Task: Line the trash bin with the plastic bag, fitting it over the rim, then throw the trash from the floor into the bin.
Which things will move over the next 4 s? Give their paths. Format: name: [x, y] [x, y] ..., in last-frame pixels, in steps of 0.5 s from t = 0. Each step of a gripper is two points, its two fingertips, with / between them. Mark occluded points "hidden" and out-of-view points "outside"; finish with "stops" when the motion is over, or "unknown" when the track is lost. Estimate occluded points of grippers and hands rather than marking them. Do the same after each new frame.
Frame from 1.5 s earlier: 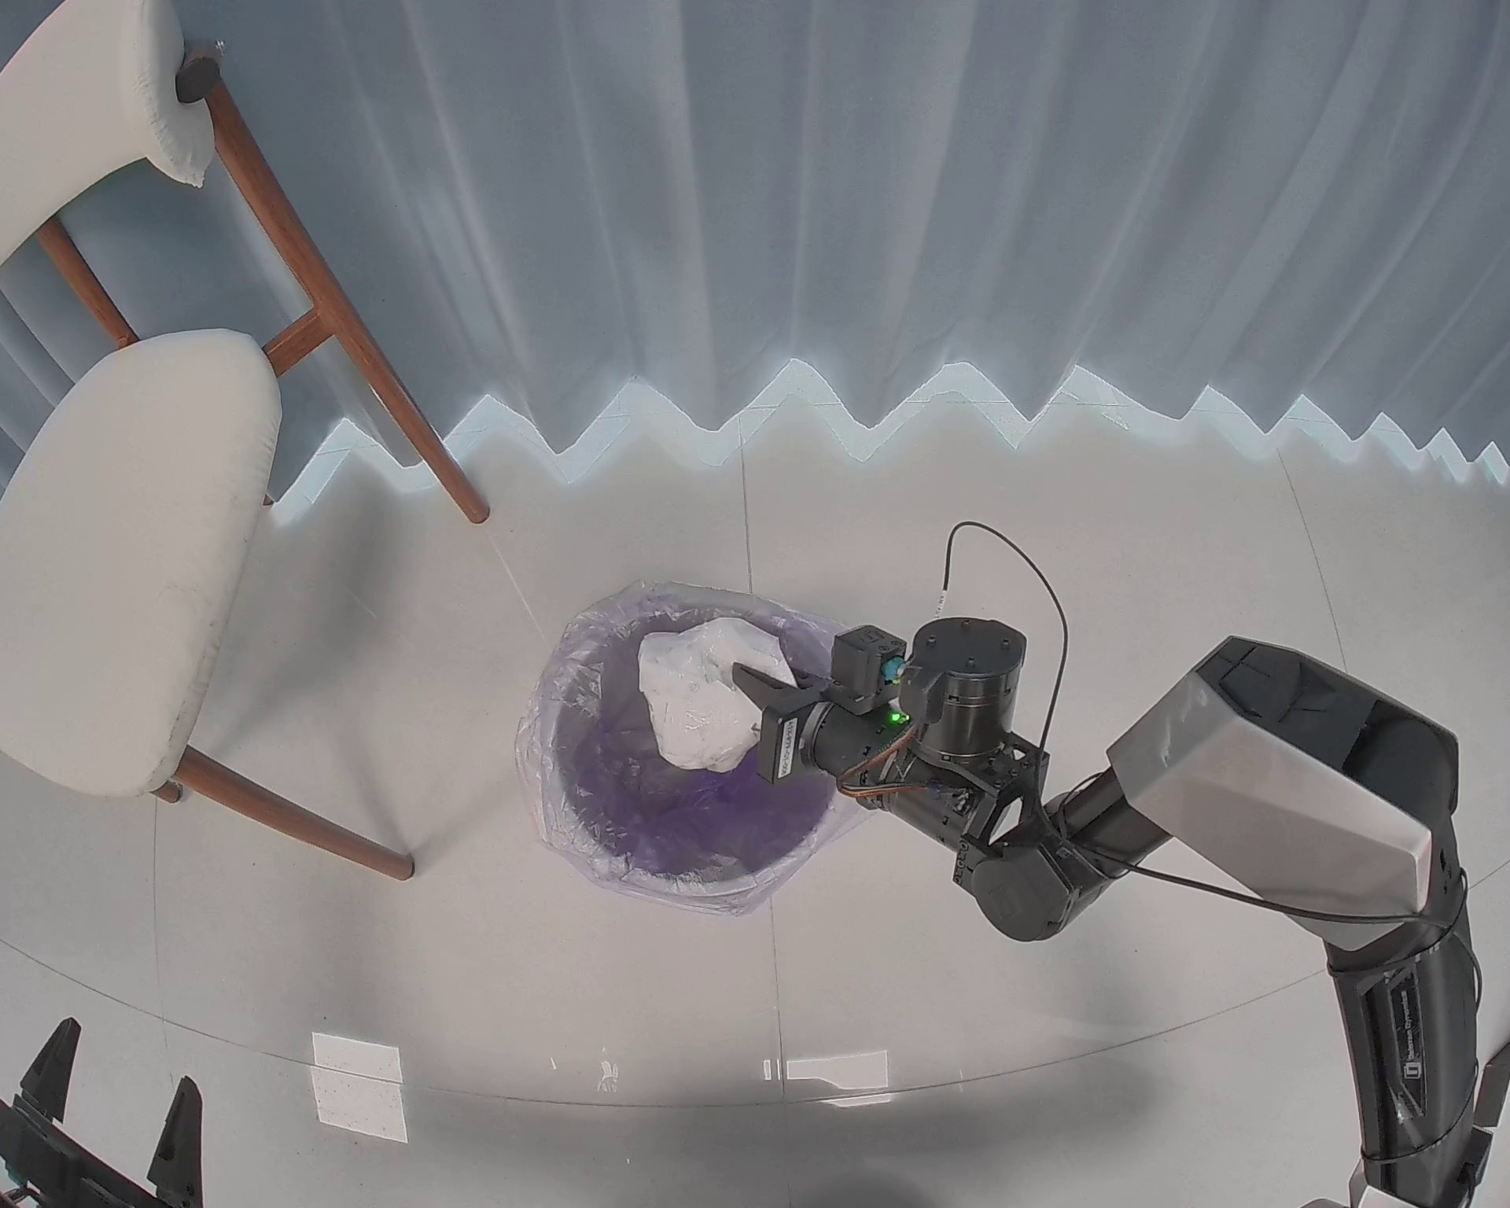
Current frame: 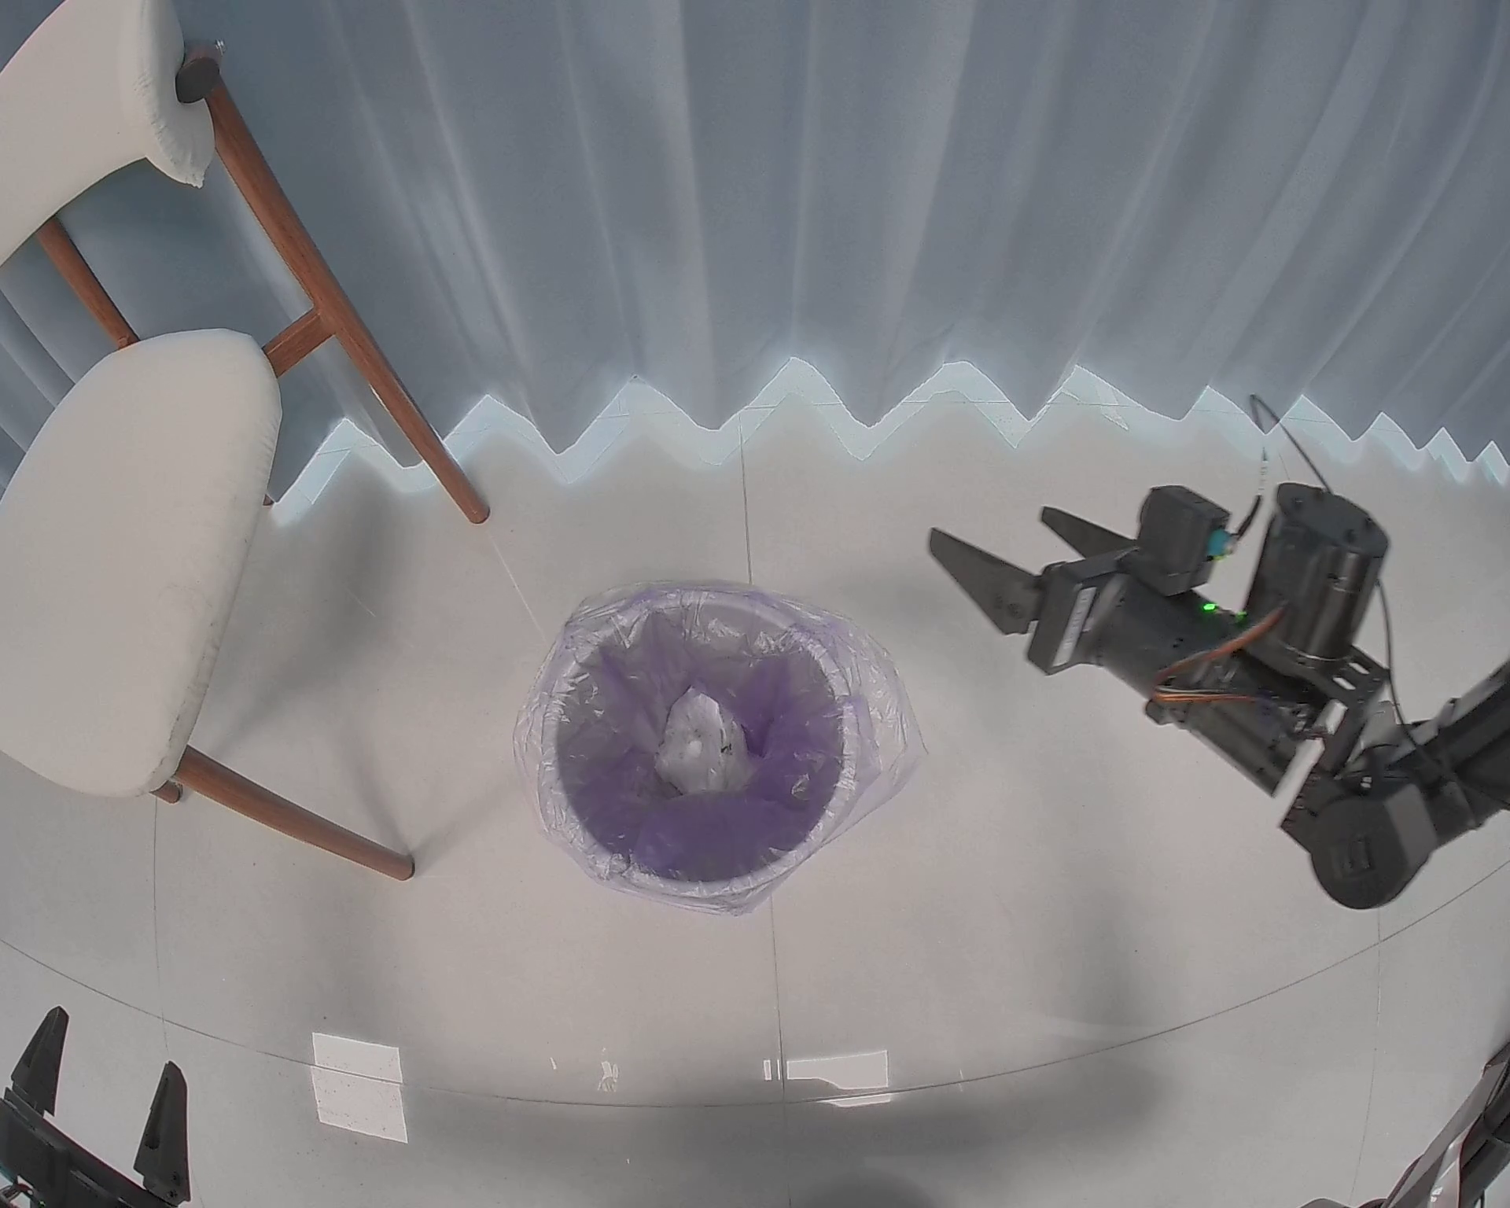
robot's left gripper: [66, 1013]/[176, 1069] [64, 1012]/[172, 1065] [64, 1012]/[171, 1065] [64, 1012]/[171, 1065] [64, 1012]/[172, 1065] [65, 1013]/[171, 1065] [79, 1013]/[198, 1088] [39, 1012]/[140, 1044] [99, 1030]/[213, 1101]
robot's right gripper: [942, 548]/[1047, 528] [1269, 635]/[1351, 615] [1367, 868]/[1445, 832] [1406, 1011]/[1474, 973] [1399, 1043]/[1477, 968] stops

